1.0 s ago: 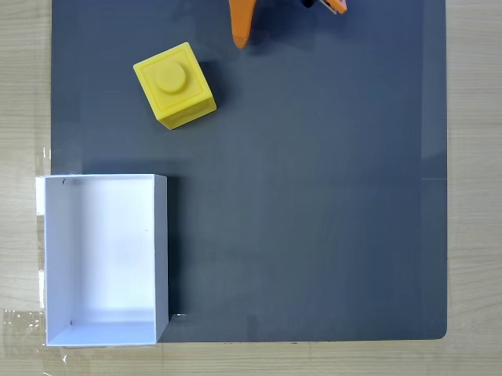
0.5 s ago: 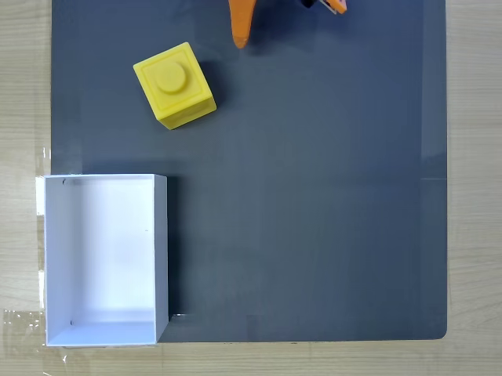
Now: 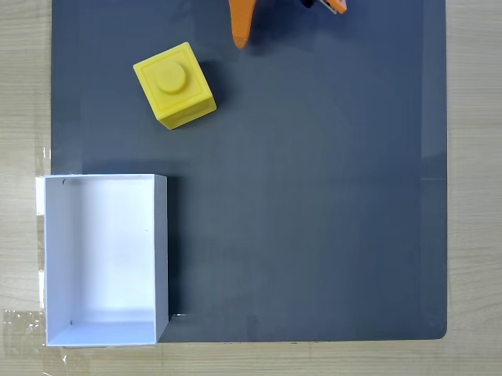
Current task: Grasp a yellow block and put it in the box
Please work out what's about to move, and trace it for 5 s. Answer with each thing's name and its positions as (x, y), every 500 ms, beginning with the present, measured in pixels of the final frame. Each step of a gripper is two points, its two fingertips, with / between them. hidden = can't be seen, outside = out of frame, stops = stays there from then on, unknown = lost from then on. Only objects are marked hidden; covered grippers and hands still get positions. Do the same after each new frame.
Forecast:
yellow block: (175, 86) (175, 86) (175, 86) (175, 86) (175, 86) (175, 86) (173, 87) (182, 95) (222, 140) (159, 227) (64, 278)
gripper: (247, 42)/(247, 47) (246, 39)/(246, 39) (274, 30)/(274, 31) (212, 47)/(212, 49) (145, 32)/(171, 84) (164, 32)/(207, 91) (169, 66)/(207, 118) (166, 81)/(183, 104) (246, 137)/(264, 160) (127, 215)/(123, 242) (73, 265)/(61, 295)

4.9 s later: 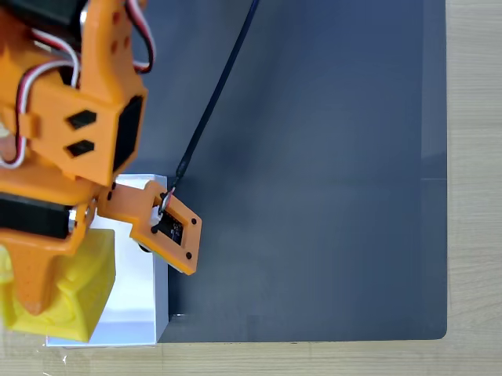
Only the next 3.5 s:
yellow block: (55, 282) (99, 260) (107, 268) (115, 277) stops
gripper: (63, 263)/(49, 294) (101, 249)/(95, 278) (111, 234)/(102, 290) (105, 237)/(94, 273) (226, 55)/(226, 57) (255, 50)/(256, 51) (256, 40)/(256, 40) (256, 40)/(256, 40)

